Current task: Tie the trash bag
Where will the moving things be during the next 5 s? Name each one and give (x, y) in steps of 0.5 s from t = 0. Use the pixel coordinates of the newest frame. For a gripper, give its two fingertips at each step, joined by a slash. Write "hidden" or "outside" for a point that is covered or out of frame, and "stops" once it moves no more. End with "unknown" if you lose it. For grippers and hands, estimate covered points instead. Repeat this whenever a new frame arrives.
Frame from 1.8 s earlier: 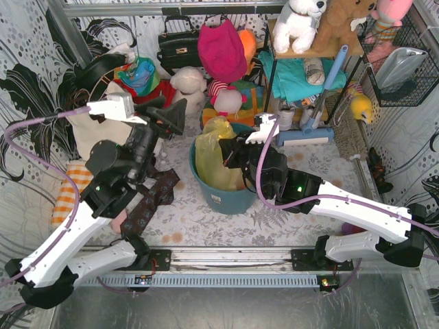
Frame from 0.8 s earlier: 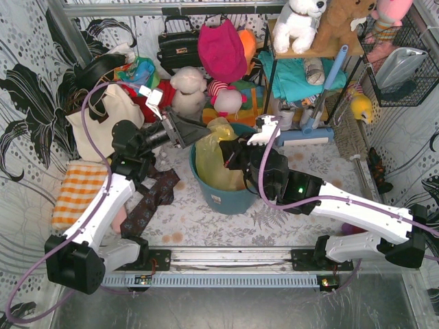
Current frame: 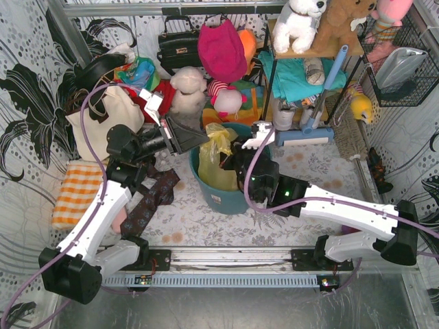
robot's left gripper: (209, 136)/(209, 136) (217, 154)/(217, 154) (216, 158)/(216, 158) (215, 159)/(215, 159) (222, 171)/(222, 171) (216, 174)/(219, 178) (186, 150)/(193, 154) (196, 148)/(204, 152) (200, 149)/(207, 153) (211, 152)/(212, 152) (211, 149)/(216, 153)
robot's right gripper: (219, 141)/(219, 141) (218, 136)/(218, 136) (211, 143)/(211, 143) (205, 146)/(205, 146) (209, 136)/(209, 136) (209, 139)/(209, 139) (204, 146)/(204, 146) (199, 151)/(199, 151) (197, 151)/(197, 151) (197, 151)/(197, 151) (194, 153)/(194, 153)

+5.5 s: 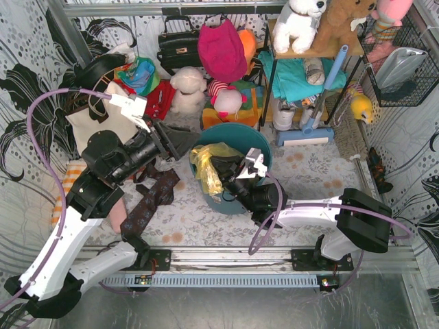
robot's left gripper: (190, 131)/(200, 134) (189, 146)/(199, 149) (194, 148)/(203, 149) (198, 151)/(206, 151) (198, 153)/(206, 153) (187, 147)/(198, 147) (192, 143)/(201, 142) (198, 143)/(201, 143) (199, 141)/(199, 141) (199, 137)/(199, 137) (201, 134)/(201, 134)
robot's right gripper: (194, 153)/(194, 153) (195, 152)/(195, 152) (195, 151)/(195, 151) (194, 147)/(194, 147) (194, 147)/(194, 147) (196, 146)/(196, 146) (196, 146)/(196, 146) (196, 145)/(196, 145) (196, 145)/(196, 145) (210, 148)/(212, 146) (226, 157)/(232, 152)

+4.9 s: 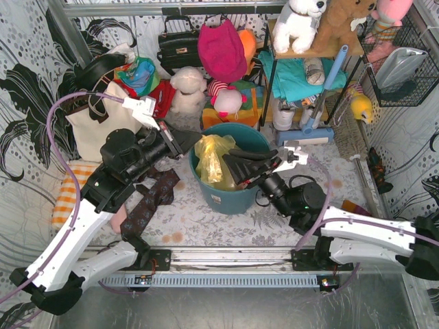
yellow trash bag: (219, 162) (221, 161) (221, 161) (223, 162) (226, 163) (226, 165) (226, 166) (228, 158) stops
robot's left gripper: (201, 134)/(201, 134) (203, 130)/(203, 130) (204, 127)/(204, 127) (208, 117)/(208, 117) (217, 112)/(217, 112) (225, 111)/(225, 111) (227, 110)/(227, 110) (220, 86)/(220, 86) (230, 83)/(230, 83) (233, 94)/(233, 94) (233, 96)/(233, 96)
robot's right gripper: (224, 154)/(229, 151) (210, 166)/(217, 161) (212, 166)/(212, 166) (219, 170)/(219, 170) (224, 184)/(224, 184) (221, 201)/(221, 201) (219, 207)/(219, 207) (215, 210)/(215, 210) (220, 209)/(220, 208) (231, 180)/(240, 176) (227, 187)/(238, 184)

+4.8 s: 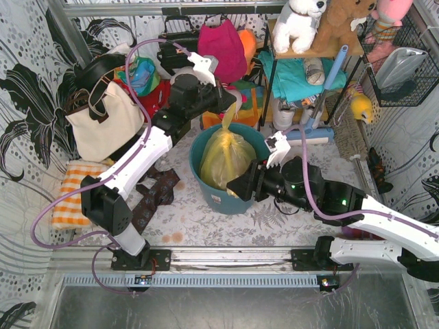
robot's left gripper: (233, 96)/(233, 96) (233, 98)/(233, 98) (233, 98)/(233, 98) (232, 97)/(232, 97) (233, 97)/(233, 97) (232, 98)/(232, 98) (232, 100)/(232, 100) (229, 99)/(229, 99) (228, 97)/(228, 97) (230, 75)/(230, 75) (228, 103)/(228, 103)
robot's right gripper: (228, 184)/(238, 181) (226, 186)/(233, 185) (222, 183)/(231, 182) (223, 177)/(223, 177) (219, 174)/(219, 174) (219, 183)/(219, 183) (223, 173)/(230, 158) (218, 171)/(232, 167) (219, 173)/(219, 173) (221, 160)/(221, 160) (221, 175)/(221, 175)

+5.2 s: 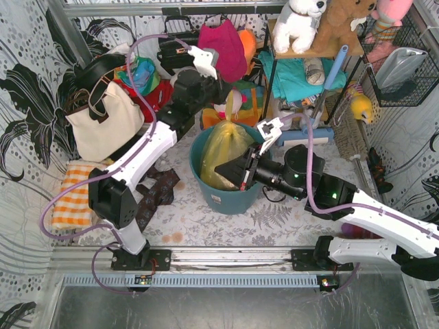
robot's left gripper: (228, 83)/(228, 83) (225, 107)/(226, 107) (204, 95)/(216, 99) (158, 131)/(183, 129) (132, 159)/(155, 149) (135, 167)/(157, 159) (138, 158)/(160, 154) stops
robot's right gripper: (215, 168)/(215, 168) (221, 187)/(221, 187) (234, 170)/(244, 168) (269, 144)/(298, 142) (313, 138)/(340, 144) (320, 169)/(343, 176) (307, 162)/(330, 164) (305, 160)/(328, 162) stops

